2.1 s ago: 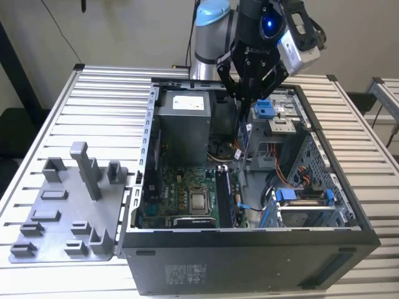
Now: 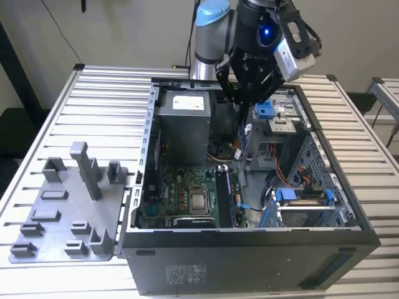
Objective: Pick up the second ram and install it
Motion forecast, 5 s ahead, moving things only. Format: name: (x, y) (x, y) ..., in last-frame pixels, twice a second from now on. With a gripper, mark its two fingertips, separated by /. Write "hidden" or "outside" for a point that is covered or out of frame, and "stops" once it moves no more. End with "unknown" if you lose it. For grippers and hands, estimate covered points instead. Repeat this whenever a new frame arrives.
RAM stick: (243, 136) (242, 139) (242, 141) (241, 144) (241, 146) (241, 149) (240, 151) (239, 154) (239, 158) (238, 160) (238, 164)
black two-finger gripper: (239, 128)/(244, 128) (239, 130)/(243, 131) (239, 133)/(243, 134) (238, 136)/(243, 136) (238, 138)/(242, 139) (238, 141)/(242, 141) (237, 143)/(242, 144) (236, 146)/(241, 147) (236, 149)/(240, 150) (235, 152)/(239, 153) (234, 155)/(239, 156)

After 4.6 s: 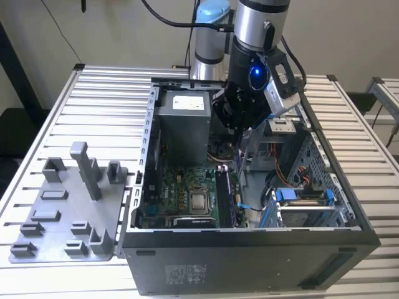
RAM stick: (238, 161) (237, 164) (236, 167) (235, 170) (233, 173) (232, 176) (230, 178) (229, 180) (227, 183) (227, 185) (227, 187)
black two-finger gripper: (235, 153)/(239, 153) (234, 156)/(239, 157) (233, 159)/(238, 160) (232, 162)/(236, 163) (230, 165)/(234, 165) (228, 168)/(233, 168) (227, 170)/(231, 170) (226, 172)/(230, 172) (224, 174)/(228, 175) (224, 177)/(228, 178) (224, 180)/(228, 180)

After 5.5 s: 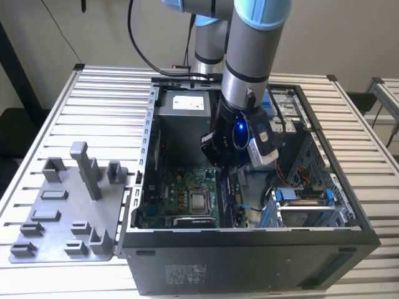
black two-finger gripper: (224, 183)/(228, 183) (225, 183)/(229, 183) (225, 183)/(229, 183) (226, 185)/(229, 185) (226, 187)/(230, 187) (227, 188)/(230, 188) stops

